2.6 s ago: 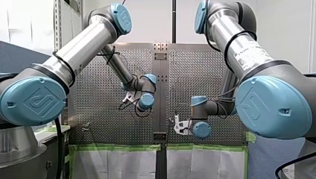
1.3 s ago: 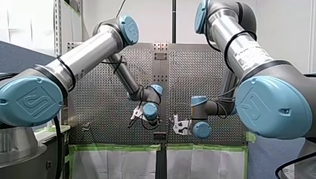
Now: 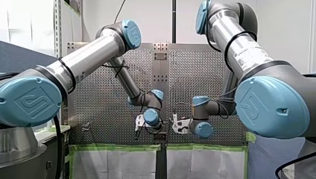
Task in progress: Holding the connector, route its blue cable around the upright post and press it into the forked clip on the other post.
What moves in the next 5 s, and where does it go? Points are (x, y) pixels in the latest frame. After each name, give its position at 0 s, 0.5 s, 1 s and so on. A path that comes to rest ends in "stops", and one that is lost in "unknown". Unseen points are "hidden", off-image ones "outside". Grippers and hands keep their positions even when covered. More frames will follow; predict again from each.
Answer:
robot's right gripper: (185, 122) (185, 123) (185, 124) (185, 130) (186, 128) (188, 127) (191, 126) (191, 123) (194, 123) (197, 122) (199, 121)

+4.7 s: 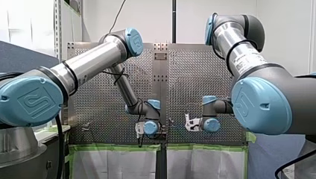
robot's left gripper: (158, 126) (158, 126) (162, 128) (164, 122) (163, 120) (160, 124) (159, 121) (159, 121) (165, 124) (166, 124) (168, 125)
robot's right gripper: (198, 122) (200, 121) (202, 122) (203, 123) (202, 121) (201, 119) stops

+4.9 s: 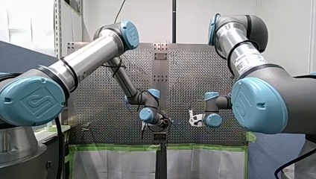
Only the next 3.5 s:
thin blue cable with connector: (182, 126) (183, 126) (183, 127) (182, 126) (180, 126) (177, 125) (175, 124) (174, 123)
robot's left gripper: (167, 124) (168, 124) (170, 125) (168, 120) (167, 110) (160, 105) (156, 101) (151, 98)
robot's right gripper: (202, 118) (202, 118) (202, 118) (202, 118) (202, 118) (203, 118) (203, 118) (208, 111)

